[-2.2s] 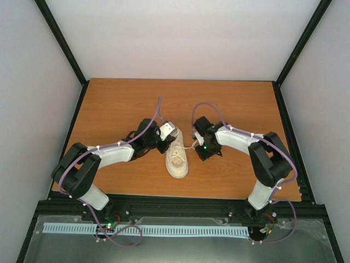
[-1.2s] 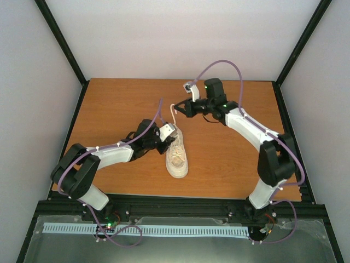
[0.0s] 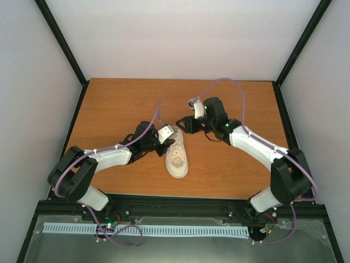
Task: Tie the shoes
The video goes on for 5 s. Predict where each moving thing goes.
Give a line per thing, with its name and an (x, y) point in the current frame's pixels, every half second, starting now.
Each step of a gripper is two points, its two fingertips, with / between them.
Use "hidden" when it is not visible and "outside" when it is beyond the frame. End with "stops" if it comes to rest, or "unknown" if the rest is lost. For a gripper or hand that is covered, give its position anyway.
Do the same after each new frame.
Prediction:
cream shoelace: (174, 148) (174, 148) (175, 149) (174, 149) (173, 149) (173, 148) (174, 149) (176, 152) (180, 155) stops
robot's left gripper: (175, 141)/(175, 141) (175, 141)/(175, 141) (175, 141)/(175, 141) (170, 131)/(172, 143) (161, 133)/(161, 145) (160, 135)/(160, 135) (153, 148)/(153, 148) (174, 179)/(174, 179) (188, 185)/(188, 186) (186, 167)/(182, 177) (168, 140)/(168, 152)
robot's right gripper: (177, 123)/(183, 122) (174, 134)/(183, 134) (172, 134)/(176, 133) (175, 133)/(176, 133) (174, 135)/(174, 135) (174, 135)/(174, 135) (175, 136)/(175, 136) (175, 133)/(176, 133) (177, 131)/(177, 131) (176, 132)/(176, 132) (174, 133)/(174, 133)

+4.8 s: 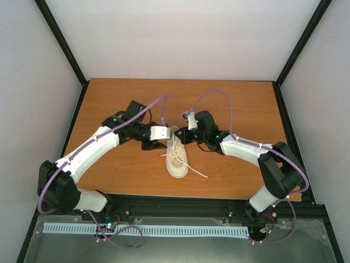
robot's left gripper: (168, 139)/(167, 149) (171, 138)/(171, 150) (175, 141)/(175, 148) (176, 144)/(176, 144) (176, 142)/(176, 143) (176, 141)/(176, 141) (175, 139)/(175, 139) stops
robot's right gripper: (175, 133)/(175, 133) (173, 132)/(173, 132) (172, 131)/(172, 131) (173, 130)/(179, 129) (183, 136)/(186, 135) (177, 144)/(177, 144) (180, 142)/(182, 140) (176, 141)/(177, 140) stops

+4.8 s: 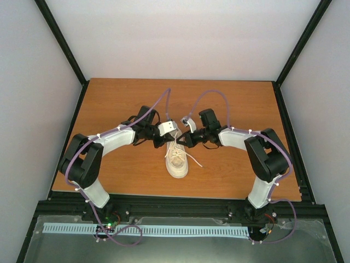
robot's left gripper: (174, 139)/(174, 139) (174, 139)/(174, 139) (173, 139)/(173, 139) (173, 130)/(175, 138) (176, 132)/(177, 135) (171, 136)/(171, 136) (166, 140)/(166, 140) (162, 142)/(162, 142) (162, 144)/(162, 144) stops
robot's right gripper: (176, 142)/(176, 141) (175, 142)/(176, 141) (173, 142)/(173, 142) (175, 142)/(176, 142) (174, 143)/(174, 143) (179, 142)/(179, 142) (188, 142)/(189, 142) (194, 145)/(194, 145) (196, 147)/(196, 147) (196, 149)/(196, 149) (195, 143)/(196, 143)

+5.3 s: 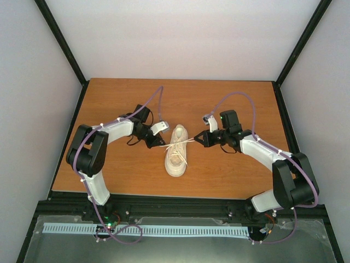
robot's left gripper: (163, 144)/(163, 144) (158, 135)/(163, 142) (162, 158)/(162, 159) (161, 159)/(161, 163) (164, 141)/(165, 143) (167, 147)/(167, 148) (168, 151)/(169, 153) (167, 152)/(167, 152) (167, 152)/(168, 155) (167, 152)/(167, 152) (162, 158)/(162, 158)
robot's right gripper: (195, 138)/(196, 138) (196, 142)/(196, 142) (196, 142)/(196, 142) (196, 142)/(196, 142) (196, 142)/(196, 142) (196, 142)/(196, 142) (196, 142)/(196, 142) (194, 141)/(197, 141) (185, 133)/(191, 132) (182, 132)/(188, 131) (183, 131)/(187, 130)

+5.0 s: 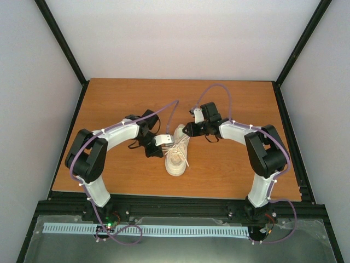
robot's left gripper: (162, 157)/(162, 157) (160, 160)/(160, 160) (154, 163)/(154, 163) (151, 157)/(153, 163) (164, 151)/(164, 162) (166, 152)/(167, 162) (169, 153)/(170, 163) (169, 156)/(169, 156) (162, 139)/(162, 139) (159, 141)/(159, 141) (159, 142)/(159, 142)
robot's right gripper: (183, 131)/(187, 130) (183, 131)/(186, 130) (184, 130)/(185, 130) (183, 130)/(188, 129) (181, 130)/(191, 128) (179, 134)/(186, 133) (181, 136)/(186, 135) (185, 136)/(185, 136) (187, 141)/(188, 141) (191, 145)/(191, 145) (192, 145)/(192, 145)

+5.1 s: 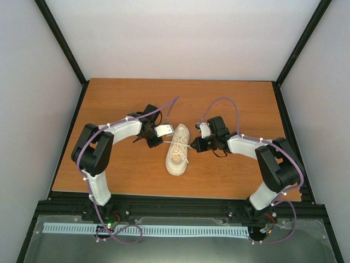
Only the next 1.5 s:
robot's left gripper: (159, 142)/(159, 142) (160, 138)/(162, 148) (164, 153)/(165, 158) (164, 148)/(166, 155)
robot's right gripper: (192, 145)/(192, 145) (192, 139)/(200, 137) (183, 132)/(190, 131) (185, 129)/(193, 128)

